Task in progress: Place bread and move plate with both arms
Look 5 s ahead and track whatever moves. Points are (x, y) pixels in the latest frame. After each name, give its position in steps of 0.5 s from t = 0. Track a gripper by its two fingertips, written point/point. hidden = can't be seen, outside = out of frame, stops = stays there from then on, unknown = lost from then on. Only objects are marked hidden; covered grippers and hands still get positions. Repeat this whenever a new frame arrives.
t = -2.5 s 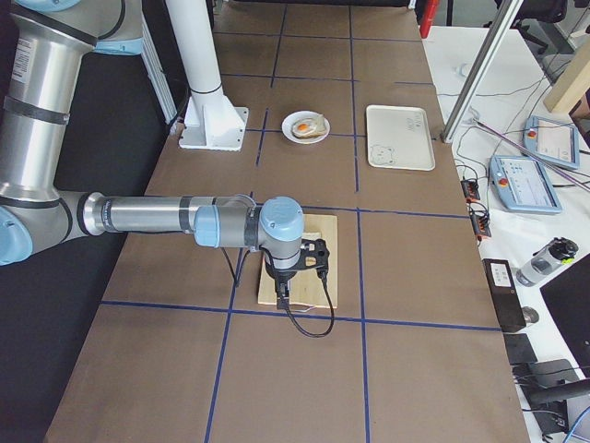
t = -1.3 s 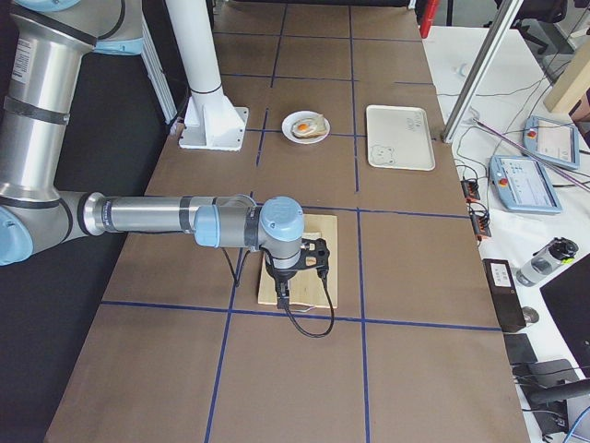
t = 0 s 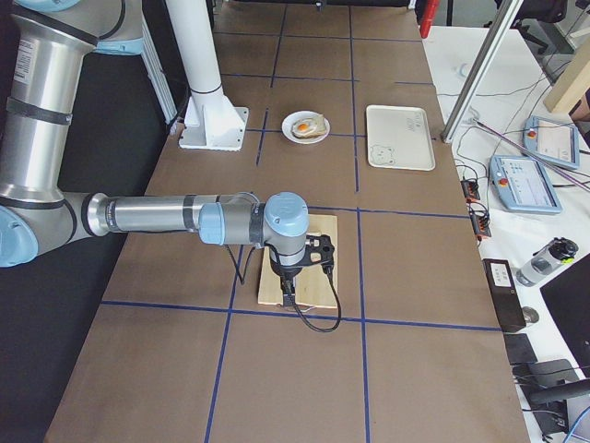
robot's left gripper: (322, 9)/(317, 12) (317, 38)/(314, 40) (313, 53)/(312, 56) (315, 53)/(314, 56) (317, 50)/(315, 52) (317, 48)/(315, 50) stops
robot's right gripper: (287, 269)/(289, 301) (287, 269)/(289, 300) (292, 261)/(294, 292) (304, 250)/(303, 278) (307, 248)/(305, 274) (306, 249)/(303, 272) (303, 249)/(301, 268) (304, 255)/(303, 260) (303, 251)/(303, 253) (309, 212)/(309, 213) (324, 169)/(324, 170)

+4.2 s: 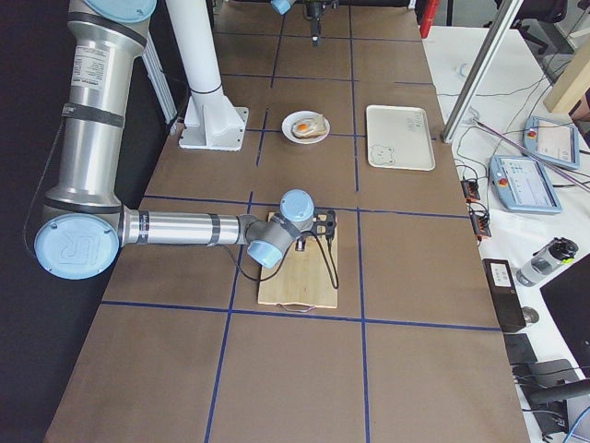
bread slice: (302, 228) hidden hidden hidden hidden hidden hidden (310, 124) (310, 124) hidden hidden
robot's left gripper: (318, 45)/(315, 47) (317, 45)/(314, 47) (317, 45)/(314, 47) (317, 44)/(314, 46) (316, 43)/(313, 45) (315, 43)/(313, 45) (315, 44)/(312, 45) (315, 43)/(312, 45) (315, 43)/(312, 45) (313, 46)/(311, 48) (303, 72)/(305, 74)
robot's right gripper: (303, 237)/(303, 239) (316, 193)/(316, 193) (324, 150)/(324, 151) (311, 121)/(311, 121) (307, 119)/(308, 119) (308, 123)/(308, 124) (310, 127)/(310, 127) (309, 129)/(309, 130) (309, 130)/(309, 131) (311, 123)/(312, 136) (317, 124)/(318, 146)

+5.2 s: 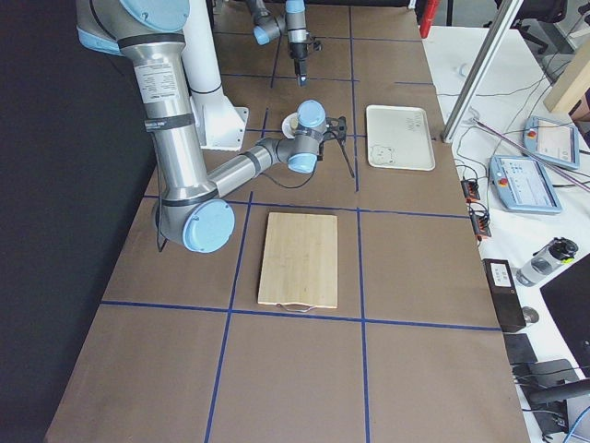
bread slice: hidden hidden hidden (309, 122) (309, 122) (309, 122) (309, 122) (309, 122) (312, 120) (317, 118) (352, 119)
white plate with egg toast: (305, 127) (305, 127) (305, 127) (305, 127) (305, 127) (305, 127) (305, 127) (305, 127) (309, 126) (314, 124) (349, 124)
robot's left gripper: (300, 85)/(303, 86) (296, 98)/(302, 94) (293, 105)/(300, 100) (293, 111)/(298, 105) (293, 114)/(298, 108) (294, 115)/(297, 111) (295, 117)/(298, 114) (297, 120)/(298, 118) (299, 120)/(299, 120) (306, 117)/(306, 116) (333, 109)/(333, 108)
robot's right gripper: (320, 133)/(320, 156) (319, 147)/(317, 170) (316, 152)/(312, 175) (315, 153)/(311, 176) (314, 154)/(311, 177) (313, 156)/(310, 180) (313, 157)/(309, 181) (313, 159)/(309, 182) (313, 159)/(309, 182) (312, 160)/(308, 183) (307, 162)/(303, 186)

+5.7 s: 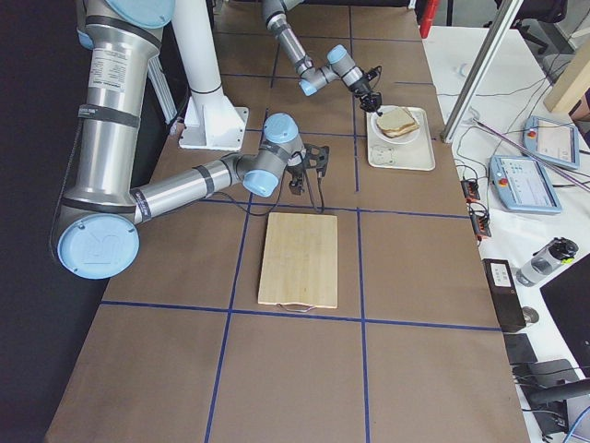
robot's left gripper: (381, 117)/(382, 117) (388, 119)/(388, 119) (387, 122)/(388, 121) (384, 126)/(385, 125) (379, 128)/(382, 127) (376, 123)/(380, 121) (373, 109)/(379, 107) (367, 81)/(372, 80) (361, 43)/(363, 45) (360, 5)/(357, 12) outside
robot's right gripper: (308, 167)/(302, 191) (308, 168)/(302, 192) (307, 170)/(301, 194) (307, 171)/(301, 195) (307, 170)/(301, 194) (308, 170)/(302, 194) (307, 170)/(302, 194) (310, 176)/(304, 201) (316, 203)/(312, 230) (313, 238)/(313, 267) (302, 264)/(305, 295)

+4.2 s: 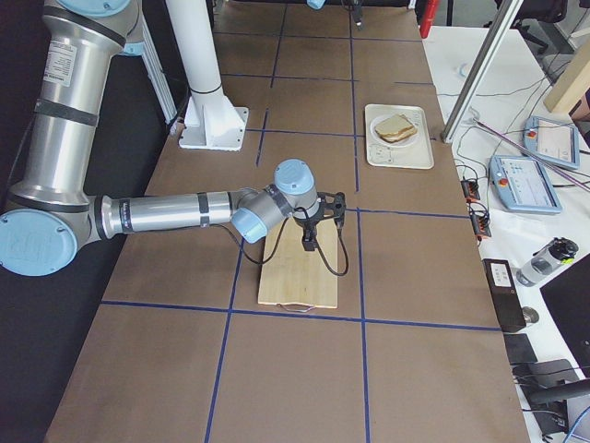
robot's left gripper: (361, 28)/(360, 31) outside/(351, 1) outside outside outside outside outside outside stops
robot's right gripper: (316, 218)/(314, 246) (308, 252)/(310, 282) (300, 267)/(302, 299) (296, 272)/(298, 305) (295, 274)/(298, 306) (295, 272)/(299, 303) (301, 272)/(305, 303) (301, 273)/(306, 304) (301, 274)/(305, 305) (299, 277)/(303, 308) (303, 272)/(307, 303)

